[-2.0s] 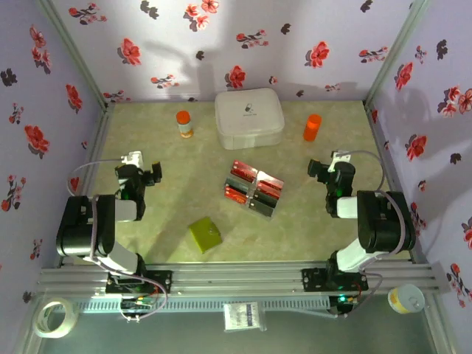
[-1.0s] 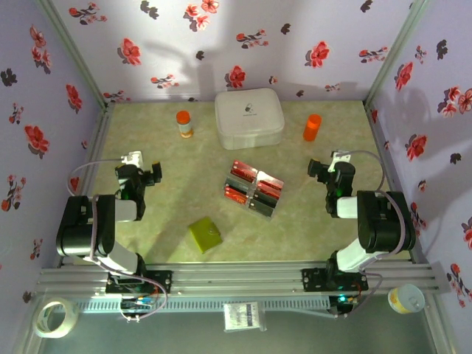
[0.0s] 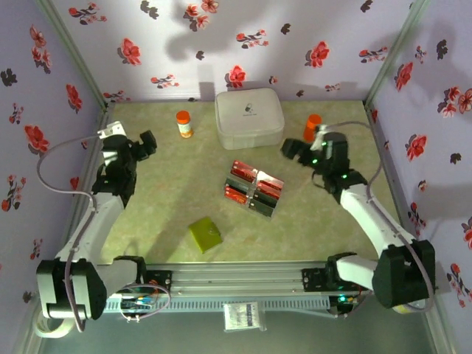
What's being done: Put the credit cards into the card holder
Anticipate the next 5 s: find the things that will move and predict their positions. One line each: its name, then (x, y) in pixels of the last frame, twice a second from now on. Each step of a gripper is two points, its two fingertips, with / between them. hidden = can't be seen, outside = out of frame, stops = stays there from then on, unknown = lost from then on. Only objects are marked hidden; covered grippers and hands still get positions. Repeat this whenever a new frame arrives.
green card holder wallet: (205, 235) (205, 235) (205, 235) (205, 235) (205, 235) (205, 235) (205, 235) (205, 234) (204, 232) (203, 231) (206, 217)
clear stand with red and black credit cards: (254, 189) (254, 189) (254, 187) (257, 181) (262, 172) (266, 163) stops
robot's left gripper: (119, 144)/(145, 134) (133, 156)/(158, 145) (135, 157)/(160, 147) (136, 158)/(162, 148) (137, 158)/(162, 148) (138, 159)/(164, 149) (144, 167)/(168, 156) (148, 171)/(172, 161) (149, 175)/(173, 166) (149, 175)/(173, 165) (157, 172)/(179, 160)
robot's right gripper: (286, 143)/(305, 149) (231, 213)/(250, 210) (223, 214)/(242, 211) (230, 204)/(249, 202) (239, 188)/(258, 188) (233, 181)/(250, 181) (223, 217)/(236, 214) (224, 230)/(232, 230) (219, 237)/(225, 238) (218, 239)/(220, 240) (222, 207)/(222, 207)

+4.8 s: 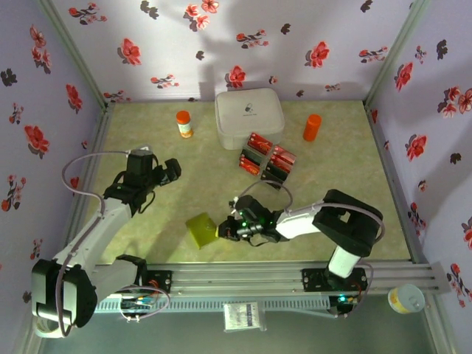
green card holder wallet: (203, 230) (211, 191) (218, 154) (213, 148) (213, 148) (213, 150) (210, 157) (211, 159) (213, 160) (214, 161) (217, 159)
robot's left gripper: (150, 175)/(174, 166) (172, 161)/(189, 147) (197, 155)/(206, 139) (205, 144)/(210, 131) (207, 136)/(209, 129) (209, 139)/(210, 138) (207, 146)/(208, 145) (209, 147)/(210, 146) (211, 154)/(212, 152) (210, 149)/(211, 148) (214, 150)/(215, 149)
robot's right gripper: (218, 233)/(218, 233) (228, 175)/(228, 175) (230, 160)/(230, 160) (224, 153)/(224, 153) (226, 157)/(226, 157) (226, 158)/(226, 158) (235, 157)/(244, 161) (214, 166)/(228, 165) (220, 167)/(231, 166) (257, 168)/(266, 169) (231, 158)/(245, 162)

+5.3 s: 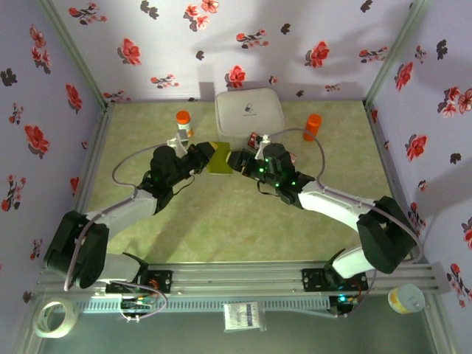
green card holder wallet: (219, 158) (221, 150) (220, 147) (220, 146) (219, 150) (227, 177) (228, 194) (230, 198) stops
robot's left gripper: (216, 147)/(217, 146) (216, 139)/(216, 138) (217, 135)/(217, 134) (217, 135)/(217, 133) (215, 138)/(214, 131) (200, 156)/(206, 144) (208, 179)/(226, 172) (203, 191)/(225, 190) (212, 186)/(235, 189) (206, 191)/(230, 195) (191, 194)/(215, 196)
robot's right gripper: (229, 156)/(238, 160) (237, 151)/(241, 154) (233, 147)/(234, 151) (229, 144)/(229, 145) (229, 147)/(229, 147) (235, 172)/(235, 173) (233, 191)/(233, 191) (237, 194)/(237, 195) (238, 194)/(238, 195) (239, 196)/(240, 196) (241, 197)/(242, 197)

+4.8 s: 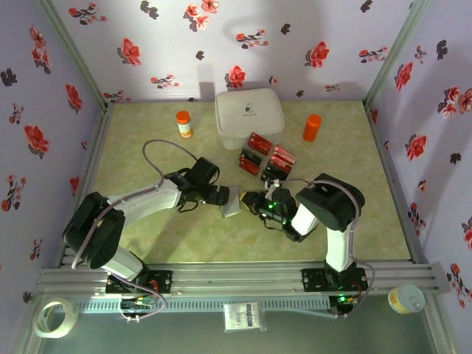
green card holder wallet: (231, 201) (226, 202) (222, 204) (222, 203) (225, 204) (225, 204) (221, 206) stops
robot's left gripper: (199, 192)/(223, 195) (188, 196)/(212, 199) (185, 200)/(208, 204) (186, 193)/(210, 197) (191, 192)/(215, 197) (191, 194)/(214, 199) (184, 202)/(208, 207) (184, 198)/(208, 204) (184, 195)/(207, 203) (184, 197)/(209, 201) (189, 200)/(214, 202)
robot's right gripper: (241, 197)/(241, 197) (241, 197)/(241, 198) (240, 197)/(243, 200) (246, 193)/(250, 199) (243, 181)/(249, 183) (230, 200)/(232, 200) (235, 205)/(235, 205) (233, 200)/(234, 201) (230, 194)/(230, 194) (232, 199)/(233, 199) (228, 199)/(228, 199)

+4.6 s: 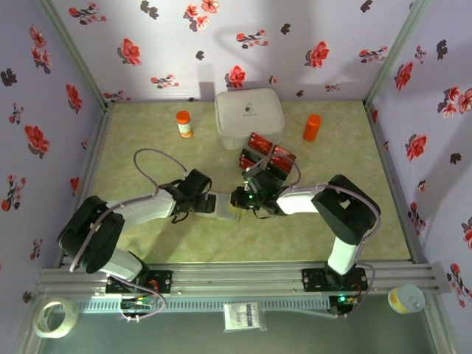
robot's left gripper: (184, 199)/(209, 202) (190, 200)/(215, 201) (193, 201)/(217, 203) (194, 202)/(213, 204) (194, 202)/(215, 203) (194, 203)/(216, 204) (195, 202)/(211, 203) (196, 201)/(212, 202) (196, 201)/(212, 201) (191, 199)/(212, 198) (173, 193)/(194, 187)
robot's right gripper: (232, 199)/(232, 199) (227, 199)/(227, 199) (226, 198)/(227, 199) (226, 198)/(226, 198) (225, 198)/(226, 199) (223, 198)/(223, 198) (219, 196)/(222, 197) (217, 191)/(226, 194) (218, 193)/(228, 197) (212, 189)/(221, 194) (201, 185)/(210, 191)

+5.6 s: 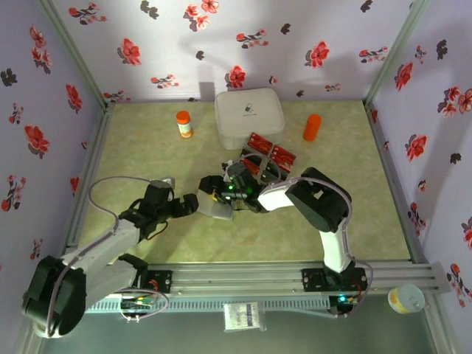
green card holder wallet: (216, 204) (217, 204) (217, 204) (222, 203) (228, 202) stops
robot's left gripper: (171, 205)/(194, 200) (176, 206)/(199, 203) (176, 206)/(199, 202) (177, 207)/(200, 202) (178, 207)/(201, 203) (178, 207)/(202, 203) (181, 211)/(205, 206) (186, 209)/(210, 205) (186, 209)/(210, 206) (185, 209)/(210, 207) (189, 207)/(214, 205)
robot's right gripper: (199, 187)/(207, 192) (199, 186)/(206, 192) (202, 190)/(209, 196) (218, 200)/(226, 205) (229, 199)/(236, 201) (224, 193)/(226, 194) (219, 197)/(220, 198) (218, 197)/(219, 198) (214, 193)/(220, 196) (220, 197)/(222, 197) (221, 199)/(223, 199)

